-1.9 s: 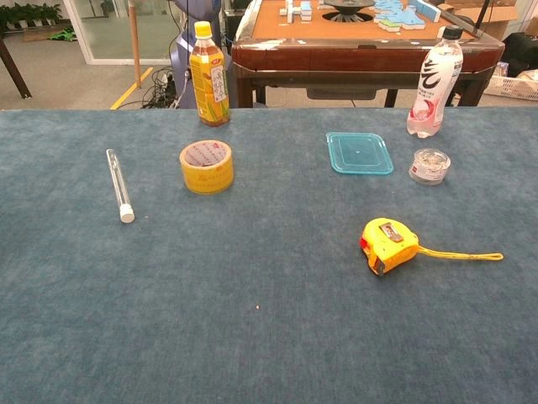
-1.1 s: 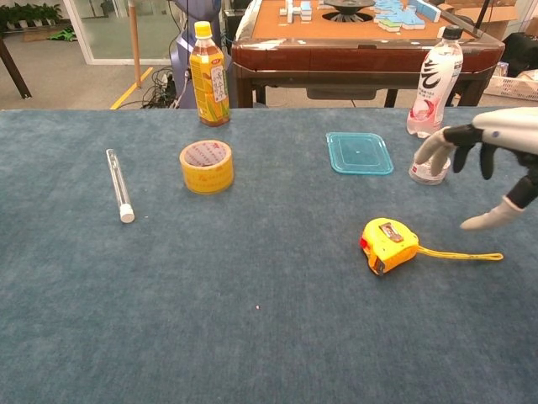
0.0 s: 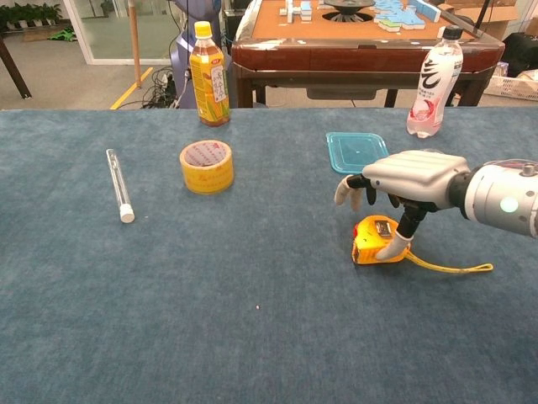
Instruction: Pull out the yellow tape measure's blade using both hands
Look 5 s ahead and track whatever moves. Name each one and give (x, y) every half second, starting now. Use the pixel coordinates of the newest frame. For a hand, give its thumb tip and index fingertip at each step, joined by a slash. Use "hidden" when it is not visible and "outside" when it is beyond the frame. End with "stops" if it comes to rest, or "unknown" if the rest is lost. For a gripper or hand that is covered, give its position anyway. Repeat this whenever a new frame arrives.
yellow tape measure: (382, 241) (382, 240) (372, 227) (332, 194) (263, 156) (217, 144) (186, 140) (173, 140) (168, 141) (165, 142) (166, 145)
left robot hand: outside outside outside outside (49, 125)/(52, 61) (105, 125)/(97, 73) (131, 129)/(113, 84) (133, 131)/(113, 86) (138, 134)/(116, 89) (144, 136)/(122, 91) (148, 136)/(126, 93)
right robot hand: (377, 257)/(338, 203) (397, 263)/(356, 208) (383, 247)/(352, 202) (341, 210)/(317, 174) (269, 168)/(253, 136) (222, 153)/(214, 123) (189, 149)/(189, 120) (175, 148)/(178, 121) (169, 149)/(175, 123) (165, 151)/(171, 125) (166, 153)/(173, 127)

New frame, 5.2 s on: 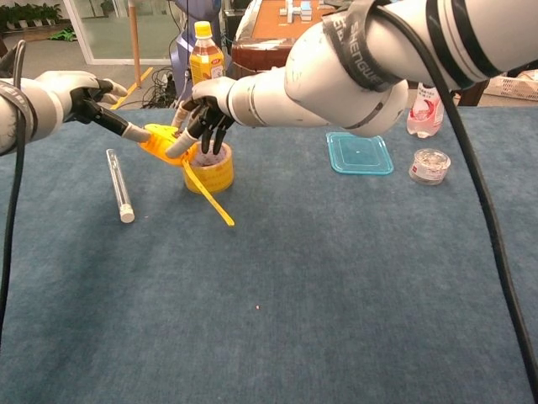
yellow tape measure: (168, 146) (170, 149) (173, 149) (175, 146) (175, 144) (175, 142) (177, 139) (185, 136) (218, 135) (264, 133) (329, 140)
left robot hand: (149, 136)/(126, 93) (152, 140)/(128, 96) (145, 136)/(117, 93) (130, 132)/(103, 89) (128, 132)/(111, 106) (124, 128)/(115, 116) (118, 123)/(113, 114) (116, 117)/(111, 109) (102, 114)/(97, 105) (79, 112)/(74, 102) (49, 119)/(45, 109)
right robot hand: (168, 154)/(175, 128) (170, 157)/(176, 131) (175, 157)/(181, 132) (177, 154)/(182, 130) (178, 152)/(183, 129) (179, 150)/(184, 127) (181, 147)/(186, 124) (191, 145)/(194, 121) (227, 144)/(226, 119) (279, 143)/(272, 117) (348, 152)/(336, 122)

